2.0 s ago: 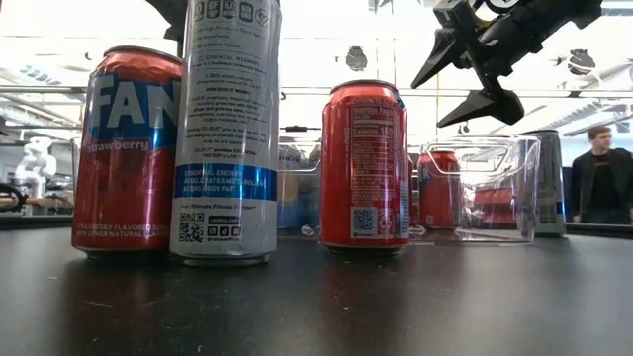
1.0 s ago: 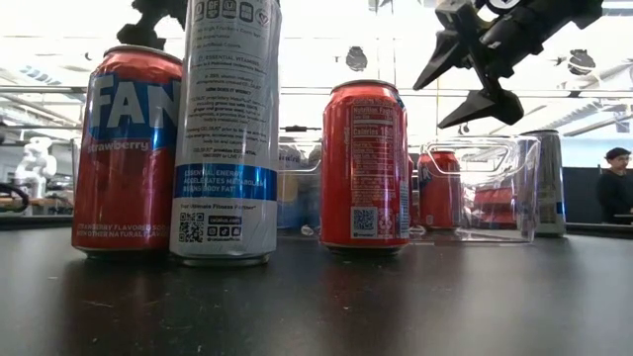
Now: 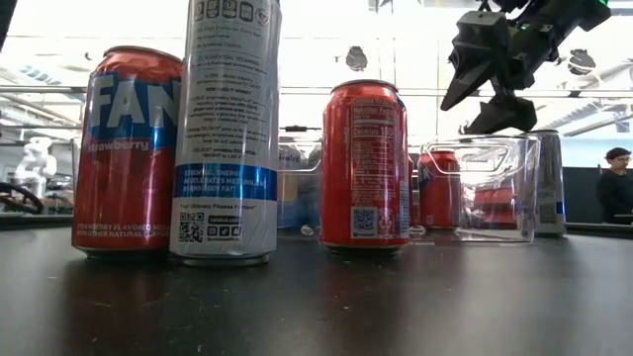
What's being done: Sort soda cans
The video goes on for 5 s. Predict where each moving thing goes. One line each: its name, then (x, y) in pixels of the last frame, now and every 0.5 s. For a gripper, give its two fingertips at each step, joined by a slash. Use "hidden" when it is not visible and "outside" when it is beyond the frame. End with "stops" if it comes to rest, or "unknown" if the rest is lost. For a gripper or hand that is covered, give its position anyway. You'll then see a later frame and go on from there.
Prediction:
tall white and blue Celsius can: (226, 127) (225, 126) (221, 126) (216, 125) (234, 98) (254, 50) (267, 3) (196, 51) hidden hidden hidden
robot's left gripper: (265, 2)/outside (264, 52)/outside (211, 87)/(254, 39) (206, 83)/(239, 34) (211, 72)/(234, 33) (236, 8)/outside outside (184, 26)/(198, 9) (145, 107)/(170, 101) (152, 134)/(181, 129) (156, 145)/(185, 142)
robot's right gripper: (438, 110)/(457, 143) (441, 109)/(459, 143) (440, 109)/(459, 143) (440, 109)/(459, 143) (440, 109)/(458, 143) (439, 109)/(457, 142) (427, 102)/(448, 137) stops

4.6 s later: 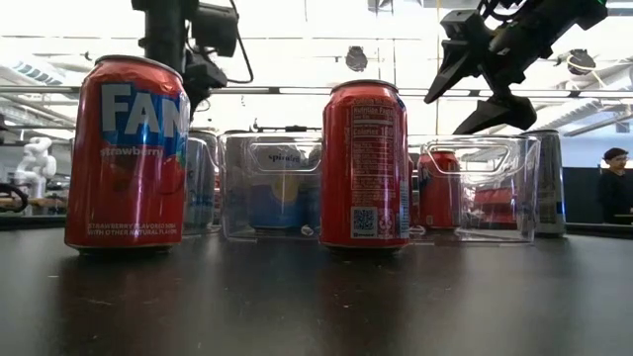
tall white and blue Celsius can: (542, 183) (542, 183) (542, 183) (542, 183) (542, 183) (542, 183) (542, 183) (542, 183) (542, 181) (541, 169) (430, 91)
robot's left gripper: (154, 139)/(183, 135) (157, 146)/(185, 143) (159, 148)/(197, 145) (172, 127)/(210, 117) (144, 94)/(173, 89) (133, 76)/(157, 70) (88, 108)/(115, 105) (88, 110)/(118, 105) (106, 110)/(139, 100) (110, 110)/(143, 99) (120, 109)/(152, 96)
robot's right gripper: (423, 102)/(448, 137) (423, 103)/(448, 137) (424, 103)/(448, 137) (418, 90)/(441, 128) (428, 48)/(452, 81) (478, 57)/(515, 77) (511, 78)/(556, 87) (520, 124)/(566, 126) (509, 157)/(549, 159) (523, 165)/(550, 167) (445, 29)/(462, 46)

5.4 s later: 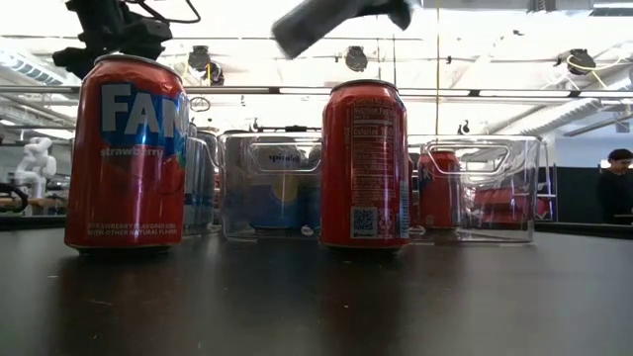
tall white and blue Celsius can: (319, 17) (265, 59) (228, 111) (219, 153) (222, 169) (222, 168) (220, 166) (219, 166) (213, 169) (206, 174) (206, 175)
robot's right gripper: outside/(345, 8) (253, 14)/(271, 41) (228, 77)/(250, 96) (210, 128)/(237, 144) (218, 134)/(244, 148) (215, 132)/(242, 147) (210, 129)/(237, 145) (209, 126)/(236, 143) (210, 127)/(238, 144) (206, 122)/(240, 143) (217, 94)/(248, 121)

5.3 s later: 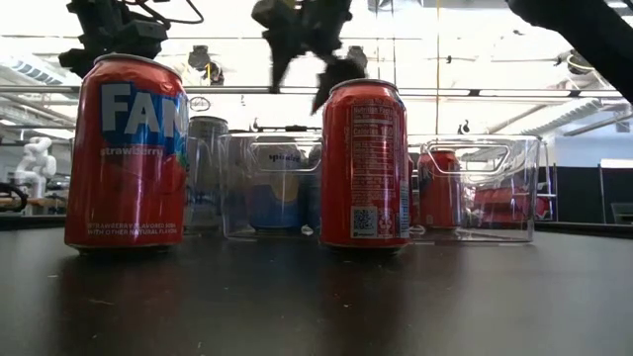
red soda can with nutrition label: (365, 167) (365, 167) (365, 167) (365, 167) (365, 167) (365, 167) (365, 167) (365, 167) (365, 167) (366, 167) (371, 47)
robot's left gripper: (120, 109)/(149, 100) (128, 108)/(149, 99) (184, 87)/(175, 69) (214, 51)/(188, 6) (194, 99)/(177, 62) (184, 93)/(167, 71) (171, 89)/(156, 66) stops
robot's right gripper: (267, 92)/(303, 115) (320, 49)/(371, 69) (327, 18)/(389, 45) outside/(439, 30) outside outside outside/(482, 24) (330, 74)/(403, 107) (320, 141)/(395, 161) (331, 144)/(398, 161) (343, 12)/(393, 46)

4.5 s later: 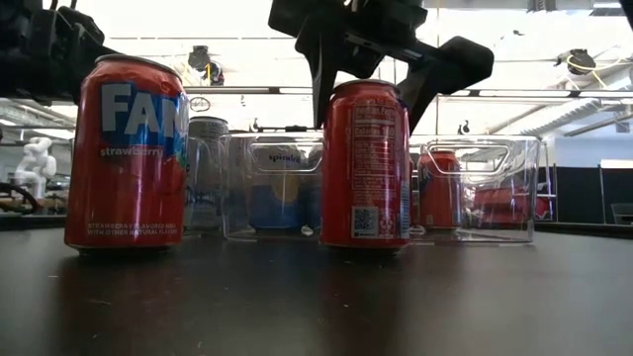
red soda can with nutrition label: (366, 167) (371, 47) (444, 93) (458, 161) (458, 181) (455, 187) stops
robot's right gripper: (331, 144)/(398, 161) (343, 12)/(393, 46) (419, 68)/(461, 75) (428, 139)/(469, 145) (426, 170)/(470, 177) (416, 152)/(464, 160) (383, 54)/(428, 76) outside/(359, 41) outside/(251, 44) (100, 29)/(185, 98) (99, 53)/(184, 118)

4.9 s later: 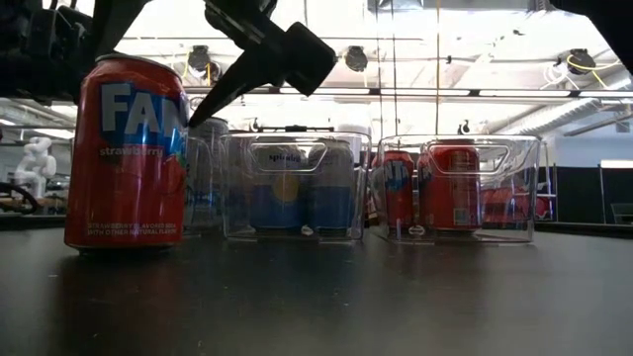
red strawberry Fanta can: (129, 156) (114, 156) (105, 156) (111, 156) (113, 156) (113, 156) (113, 156) (119, 157) (149, 158) (179, 160) (218, 161)
robot's left gripper: (171, 94)/(153, 68) (171, 93)/(153, 68) (171, 94)/(154, 68) (171, 94)/(154, 68) (171, 93)/(154, 66) (166, 90)/(152, 38) (180, 41)/outside (89, 95)/(31, 64) (48, 219)/outside (143, 241)/(95, 235) (211, 231)/(187, 227)
robot's right gripper: (98, 54)/(184, 119) (87, 84)/(168, 145) (75, 92)/(163, 156) (86, 63)/(171, 128) (190, 16)/(270, 70) (414, 3)/(480, 38) (589, 143)/outside (592, 172)/(625, 188) (591, 172)/(623, 189) (624, 165)/outside outside

